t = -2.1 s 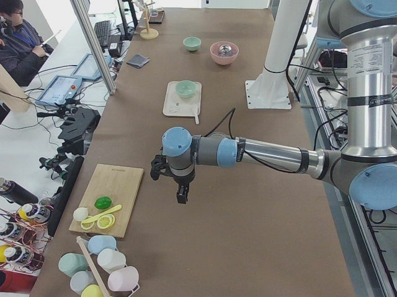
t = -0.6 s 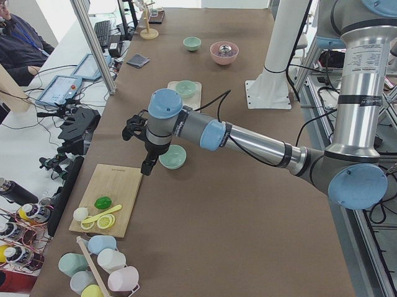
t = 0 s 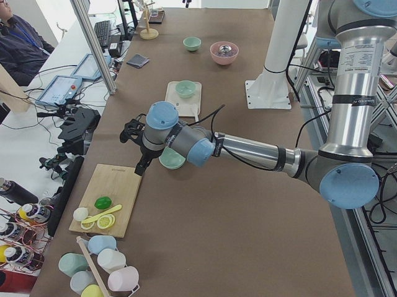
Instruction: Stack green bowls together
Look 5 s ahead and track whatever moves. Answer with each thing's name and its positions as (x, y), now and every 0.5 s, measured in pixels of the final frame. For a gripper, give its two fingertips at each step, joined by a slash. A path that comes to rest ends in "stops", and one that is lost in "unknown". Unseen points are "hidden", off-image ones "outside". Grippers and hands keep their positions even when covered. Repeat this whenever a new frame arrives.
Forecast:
green bowl: (172, 157) (172, 157) (172, 157) (172, 157) (172, 157) (172, 157) (172, 157) (172, 154) (172, 141) (170, 118) (171, 101)
robot's left gripper: (141, 173)/(153, 155) (152, 173)/(161, 156) (158, 175)/(164, 158) (162, 176)/(167, 161) (165, 175)/(170, 162) (167, 171)/(170, 164) (168, 170)/(169, 166) (169, 167)/(169, 167) (169, 151)/(169, 150) (165, 126)/(165, 125) (169, 106)/(169, 105)
robot's right gripper: (187, 8)/(184, 3) (186, 25)/(185, 20) (188, 32)/(188, 27) stops

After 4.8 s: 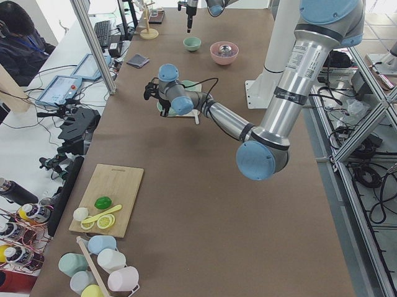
green bowl: (168, 105) (175, 95) (182, 86) (186, 82) (187, 84) (186, 85) stops
robot's left gripper: (166, 114)/(167, 113) (175, 97)/(175, 96) (184, 89)/(184, 89) (186, 89)/(186, 89) (186, 91)/(186, 90) (185, 91)/(185, 91) (183, 93)/(183, 92) (183, 94)/(183, 93) (184, 94)/(184, 94) (184, 95)/(184, 91) (180, 95)/(182, 84)

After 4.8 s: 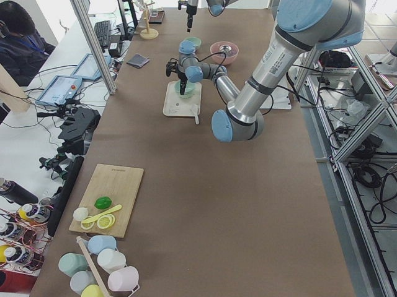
green bowl: (192, 44) (192, 44) (192, 44) (192, 44) (192, 44) (192, 44) (193, 44) (193, 44) (188, 43) (182, 44) (183, 53)
robot's left gripper: (182, 95)/(184, 87) (175, 101)/(179, 90) (158, 127)/(168, 116) (156, 132)/(166, 122) (156, 131)/(166, 121) (156, 131)/(166, 121) (156, 131)/(166, 121) (156, 131)/(166, 120) (158, 138)/(167, 125) (161, 170)/(168, 154) (163, 215)/(171, 193)
robot's right gripper: (188, 32)/(188, 27) (190, 32)/(190, 27) (193, 35)/(193, 29) (195, 39)/(195, 33) (194, 40)/(194, 36) (193, 40)/(193, 37) (193, 39)/(193, 38) (193, 39)/(193, 38) (188, 37)/(188, 37) (182, 36)/(182, 36) (183, 47)/(183, 46)

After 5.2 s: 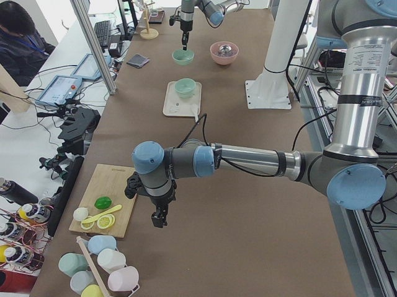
green bowl: (183, 57) (186, 70) (187, 77) (186, 80) (186, 82) stops
robot's left gripper: (165, 223)/(173, 200) (172, 231)/(179, 208) (180, 237)/(187, 214) (182, 238)/(188, 214) (181, 238)/(188, 214) (181, 238)/(187, 214) (181, 238)/(188, 214) (185, 239)/(190, 216) stops
robot's right gripper: (185, 51)/(185, 50) (189, 63)/(189, 63) (189, 74)/(189, 74) (190, 77)/(190, 77) (189, 77)/(189, 76) (188, 76)/(189, 76) (187, 76)/(188, 76) (187, 76)/(187, 76) (188, 77)/(188, 77) (187, 78)/(188, 76) (185, 78)/(189, 71)

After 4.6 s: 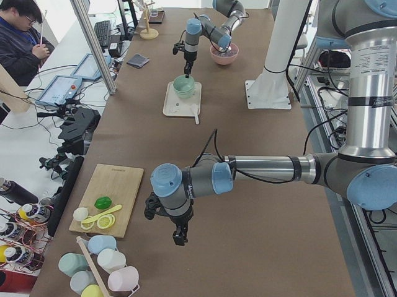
robot's left gripper: (185, 240)/(191, 216) (185, 239)/(191, 216) (189, 228)/(188, 205) (190, 228)/(189, 204) (191, 229)/(189, 205) (191, 229)/(189, 205) (190, 228)/(189, 205) (191, 229)/(189, 206) (186, 222)/(186, 199) stops
robot's right gripper: (187, 78)/(188, 75) (184, 76)/(188, 69) (182, 64)/(184, 56) (179, 45)/(179, 37) (190, 24)/(188, 16) (204, 12)/(202, 5) (212, 7)/(211, 0) (215, 4)/outside stops

